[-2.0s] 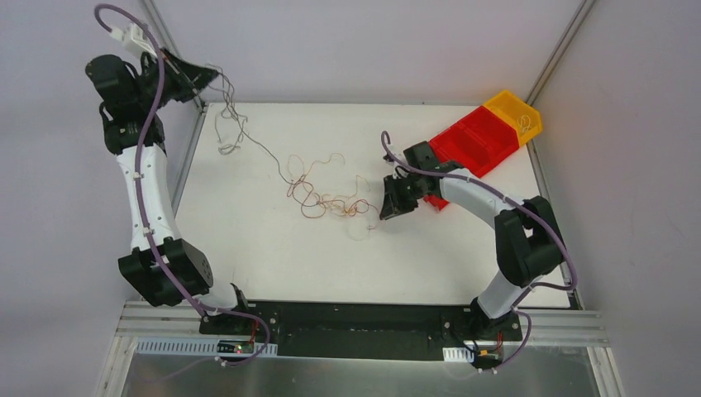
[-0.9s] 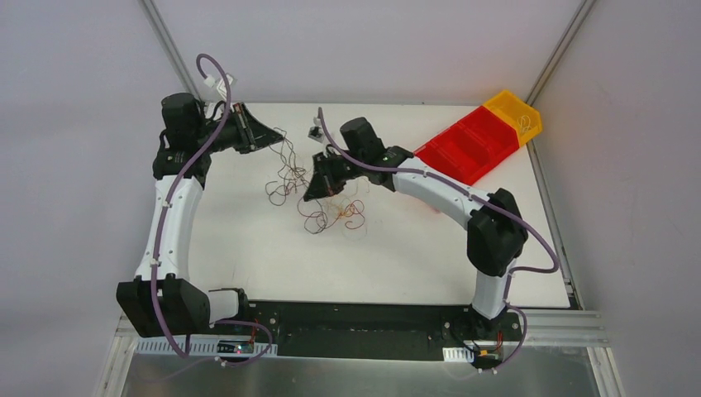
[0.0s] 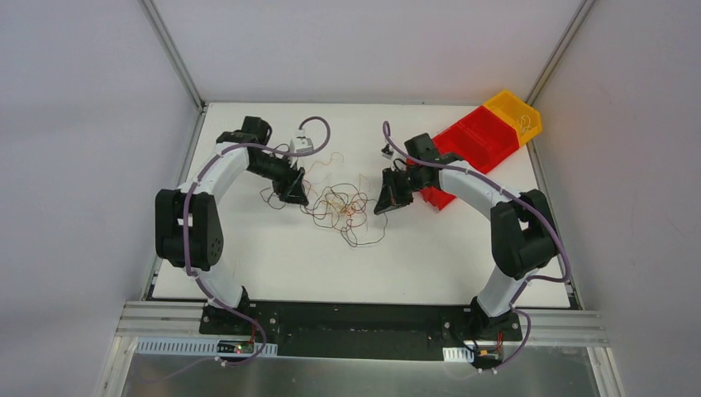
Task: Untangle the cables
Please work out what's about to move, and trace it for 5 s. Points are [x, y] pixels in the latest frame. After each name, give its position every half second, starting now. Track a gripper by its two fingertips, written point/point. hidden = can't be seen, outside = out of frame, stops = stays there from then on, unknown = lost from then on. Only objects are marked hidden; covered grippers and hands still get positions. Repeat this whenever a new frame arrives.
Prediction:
dark brown cable: [302, 201] [299, 196] [284, 175] [265, 140] [271, 121] [270, 124] [268, 125] [272, 112] [275, 98] [363, 113] [417, 136]
robot's left gripper: [305, 189]/[309, 201] [330, 198]/[331, 201] [264, 126]/[264, 127] [241, 78]/[242, 78] [230, 49]/[231, 49] [227, 40]/[228, 40] [237, 65]/[238, 65] [224, 20]/[224, 20] [249, 77]/[249, 77] [346, 101]/[346, 101] [431, 134]/[431, 133]
robot's right gripper: [375, 212]/[375, 212] [377, 213]/[377, 213] [392, 212]/[392, 212] [374, 215]/[390, 209] [309, 163]/[326, 150] [281, 167]/[281, 167] [286, 126]/[304, 109] [279, 162]/[287, 156] [295, 112]/[295, 112] [367, 109]/[367, 109] [454, 125]/[454, 125]

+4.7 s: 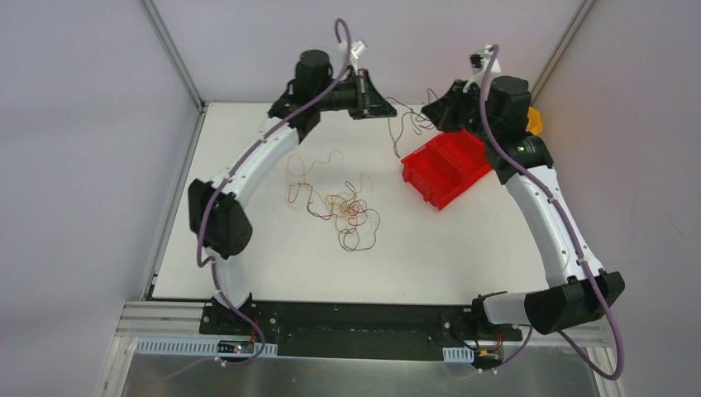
dark brown cable: [409, 122] [424, 150] [430, 167] [429, 175] [426, 179] [425, 179] [425, 179] [425, 178] [423, 176] [426, 174] [429, 173]
robot's left gripper: [397, 111]/[397, 111] [429, 146]/[429, 146] [417, 156]/[430, 150] [380, 136]/[405, 128] [337, 137]/[362, 132] [329, 140]/[354, 136] [323, 142]/[348, 138] stops
robot's right gripper: [422, 109]/[422, 109] [451, 143]/[451, 143] [444, 160]/[444, 160] [445, 157]/[454, 165] [420, 170]/[432, 172] [405, 178]/[414, 176] [397, 183]/[406, 180] [398, 179]/[407, 176] [402, 177]/[402, 177] [400, 167]/[400, 167] [420, 157]/[420, 157]

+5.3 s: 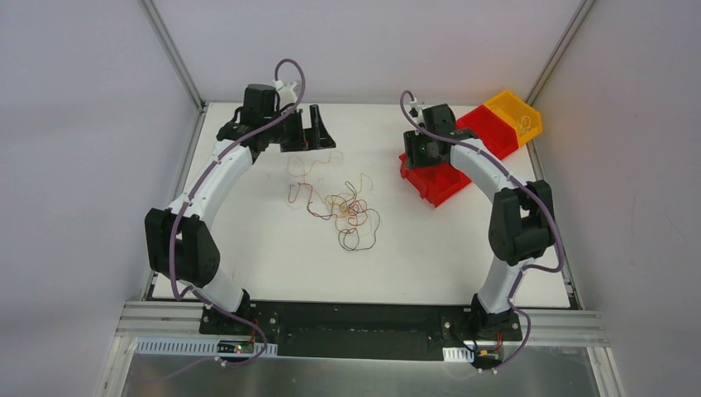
orange cable: [324, 181] [324, 181] [325, 181] [343, 174] [361, 121] [325, 119] [381, 165] [375, 164] [379, 146] [451, 126] [474, 123]
robot's left gripper: [309, 146]/[334, 144] [286, 160]/[308, 161] [303, 167]/[319, 166] [330, 129]/[331, 129] [341, 56]/[341, 56] [343, 61]/[344, 61] [377, 100]/[378, 101] [386, 103]/[386, 104] [389, 95]/[389, 98] [334, 81]/[350, 84] [330, 89]/[349, 96]
robot's right gripper: [407, 166]/[419, 164] [395, 154]/[420, 151] [398, 158]/[423, 156] [390, 149]/[414, 147] [324, 119]/[343, 109] [339, 148]/[359, 136] [380, 131]/[399, 115] [363, 137]/[382, 125] [378, 127]/[378, 127] [458, 103]/[458, 103] [479, 102]/[479, 102]

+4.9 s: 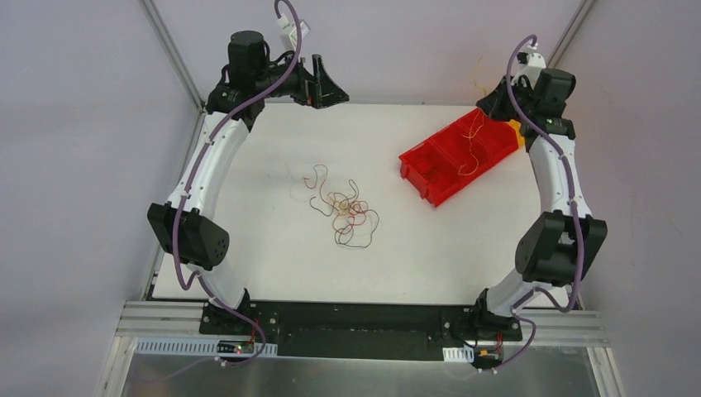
orange cable: [474, 126] [471, 112] [470, 117] [461, 137] [457, 144] [462, 144] stops
robot's left gripper: [330, 89]/[349, 95] [326, 96]/[345, 99] [324, 99]/[343, 102] [319, 102]/[338, 104] [319, 104]/[338, 105] [319, 104]/[338, 105] [319, 104]/[339, 105] [319, 108]/[338, 109] stops
robot's right gripper: [479, 102]/[479, 102] [479, 95]/[479, 95] [476, 97]/[476, 97] [464, 145]/[464, 145] [461, 157]/[461, 157] [455, 161]/[466, 160] [464, 147]/[479, 144] [471, 166]/[482, 167] [469, 166]/[472, 166] [471, 168]/[477, 168] [478, 167]/[485, 167]

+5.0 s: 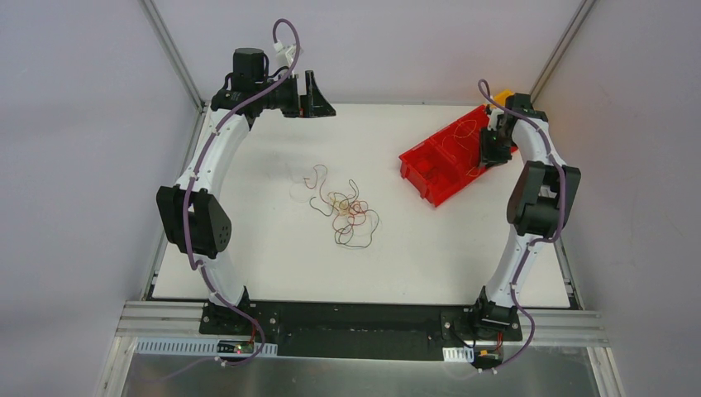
dark brown cable: [348, 216] [348, 216] [348, 216] [348, 216] [348, 216] [348, 216] [348, 216] [348, 216] [348, 216] [350, 219] [362, 220]
thin white cable: [325, 200] [325, 200] [325, 200] [325, 200] [325, 200] [325, 200] [325, 200] [325, 200] [325, 199] [326, 194] [319, 165]
robot's left gripper: [316, 111]/[336, 111] [316, 111]/[336, 111] [316, 111]/[336, 111] [310, 125]/[330, 125] [304, 140]/[325, 141] [304, 167]/[322, 168] [297, 169]/[316, 171] [296, 177]/[297, 200] [303, 183]/[301, 193] [295, 168]/[295, 168] [271, 80]/[272, 80]
robot's right gripper: [478, 167]/[485, 167] [478, 166]/[479, 166] [471, 155]/[471, 155] [465, 169]/[466, 169] [465, 135]/[482, 134] [457, 118]/[477, 119] [388, 152]/[404, 151] [354, 176]/[370, 176] [348, 182]/[364, 182] [350, 205]/[356, 204] [368, 206]/[369, 206]

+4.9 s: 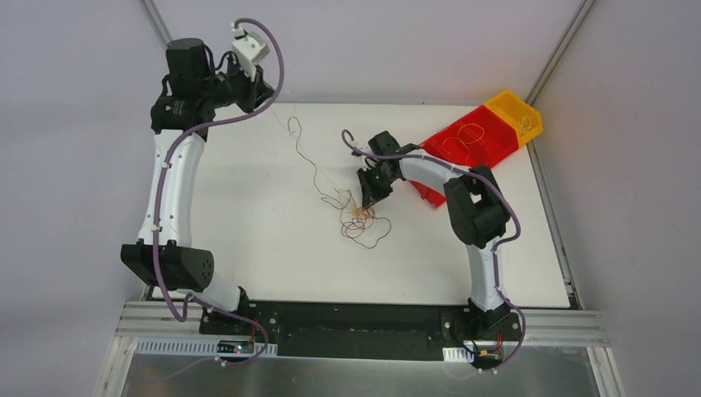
dark brown cable: [360, 222] [375, 209] [389, 214] [399, 222] [409, 234] [409, 234] [402, 233] [402, 234] [398, 241] [385, 233] [381, 231]
red cable: [333, 190] [348, 197] [362, 204] [372, 212] [381, 225] [383, 241] [384, 241] [384, 241] [379, 228] [390, 236] [402, 244]
yellow cable: [355, 209] [377, 201] [385, 199] [391, 204] [395, 217] [396, 227] [398, 229] [402, 230] [393, 232] [379, 228] [377, 233]
thin white cable: [321, 171] [303, 119] [289, 107] [275, 104] [259, 113] [280, 195] [301, 217] [318, 222] [317, 186] [242, 165] [268, 159]
robot's left gripper: [274, 89]/[274, 90] outside outside outside outside [225, 126]/[226, 126] [277, 183]/[293, 196] [341, 213]/[338, 233] [314, 179]/[315, 179] [232, 95]/[233, 96] [273, 86]/[274, 86]
robot's right gripper: [365, 207]/[367, 206] [394, 207]/[396, 206] [413, 216]/[415, 215] [425, 222]/[425, 222] [434, 226]/[434, 226] [404, 216]/[419, 202] [371, 219]/[385, 210] [380, 225]/[393, 219] [403, 231]/[405, 230] [427, 241]/[427, 241] [399, 224]/[413, 212]

